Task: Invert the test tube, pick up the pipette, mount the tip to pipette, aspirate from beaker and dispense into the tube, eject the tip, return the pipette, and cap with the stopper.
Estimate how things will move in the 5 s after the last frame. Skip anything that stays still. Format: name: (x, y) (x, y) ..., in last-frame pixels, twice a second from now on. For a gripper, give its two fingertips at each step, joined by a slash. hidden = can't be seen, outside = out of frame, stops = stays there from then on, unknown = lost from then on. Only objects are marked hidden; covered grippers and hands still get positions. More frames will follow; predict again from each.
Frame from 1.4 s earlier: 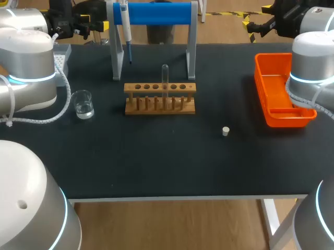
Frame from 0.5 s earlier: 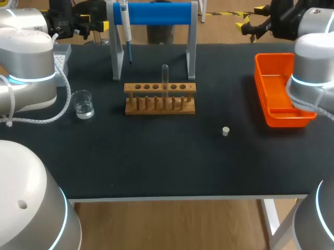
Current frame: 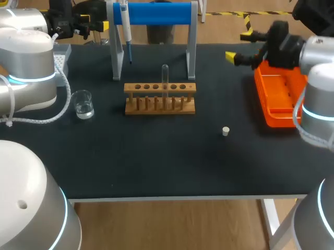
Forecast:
robot's left gripper: (90, 18)/(107, 23) (90, 18)/(107, 23) (90, 18)/(107, 23) (90, 18)/(107, 23) (103, 39)/(119, 49) (112, 72)/(127, 86) (116, 80)/(130, 96) stops
robot's right gripper: (225, 55)/(237, 39) (213, 82)/(224, 64) (205, 92)/(217, 72) (205, 92)/(217, 72) (205, 92)/(217, 73) (205, 92)/(217, 72) (205, 92)/(217, 72) (205, 92)/(217, 73) (195, 91)/(201, 70) (184, 84)/(183, 66) (178, 83)/(173, 66)

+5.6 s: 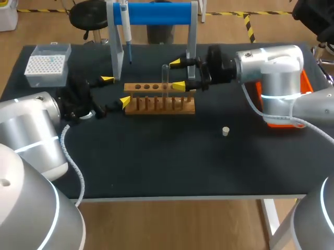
clear glass test tube: (165, 86) (165, 86) (165, 86) (165, 86) (165, 86) (165, 86) (165, 84) (165, 83) (165, 81) (164, 78) (164, 75)
robot's right gripper: (171, 85)/(168, 67) (166, 86)/(164, 69) (163, 84)/(160, 69) (160, 82)/(158, 72) (159, 81)/(157, 73) (158, 79)/(157, 75) (158, 78)/(157, 74) (158, 76)/(157, 72) (157, 74)/(157, 70) (157, 71)/(156, 67) (156, 67)/(156, 63)

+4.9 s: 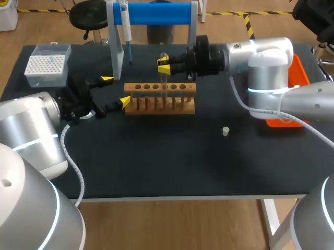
clear glass test tube: (164, 76) (166, 73) (169, 70) (172, 70) (176, 74) (180, 76) (180, 75) (180, 84) (181, 86) (183, 87) (184, 88)
robot's right gripper: (156, 68)/(156, 64) (157, 62)/(156, 58) (161, 58)/(160, 53) (168, 62)/(167, 57) (171, 64)/(170, 59) (172, 61)/(172, 58) (174, 53)/(174, 53) (172, 63)/(172, 66) (172, 63)/(172, 68) (173, 67)/(173, 71) (173, 70)/(173, 75)

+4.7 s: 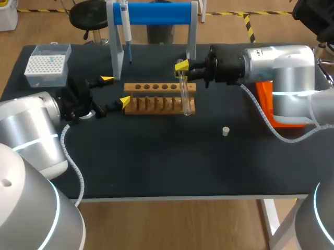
robot's left gripper: (115, 80)/(129, 97) (115, 80)/(129, 97) (115, 80)/(129, 97) (115, 80)/(129, 97) (116, 73)/(130, 92) (116, 68)/(128, 94) (122, 67)/(129, 96) (138, 77)/(142, 99) (152, 85)/(152, 104) (162, 89)/(161, 108) (172, 88)/(171, 108)

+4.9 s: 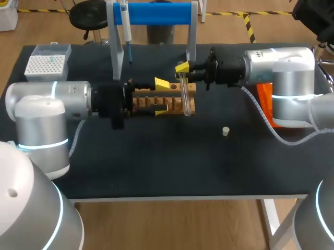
robot's left gripper: (170, 88)/(168, 108) (182, 87)/(179, 107) (187, 90)/(185, 106) (192, 91)/(190, 106) (194, 92)/(193, 104) (194, 94)/(193, 103) (194, 96)/(193, 102) stops
robot's right gripper: (174, 70)/(174, 75) (174, 70)/(174, 75) (174, 70)/(174, 75) (174, 70)/(174, 75) (174, 70)/(174, 75) (174, 70)/(174, 75) (174, 70)/(174, 75) (174, 69)/(174, 76) (174, 62)/(173, 83) (190, 68)/(192, 80) (201, 83)/(207, 82)

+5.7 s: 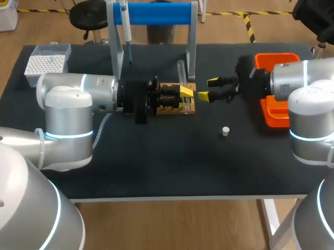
clear glass test tube: (184, 87) (184, 87) (184, 87) (184, 87) (184, 87) (176, 79) (172, 76) (166, 69) (166, 59) (169, 55) (172, 52)
robot's left gripper: (193, 97)/(193, 101) (193, 97)/(193, 101) (193, 97)/(193, 101) (193, 97)/(193, 101) (193, 97)/(193, 101) (183, 75)/(183, 82) (181, 68)/(181, 75) (172, 57)/(172, 62) (174, 46)/(175, 51) (180, 42)/(180, 47) (181, 42)/(181, 46)
robot's right gripper: (197, 95)/(205, 84) (192, 99)/(201, 84) (189, 103)/(198, 87) (185, 104)/(194, 87) stops

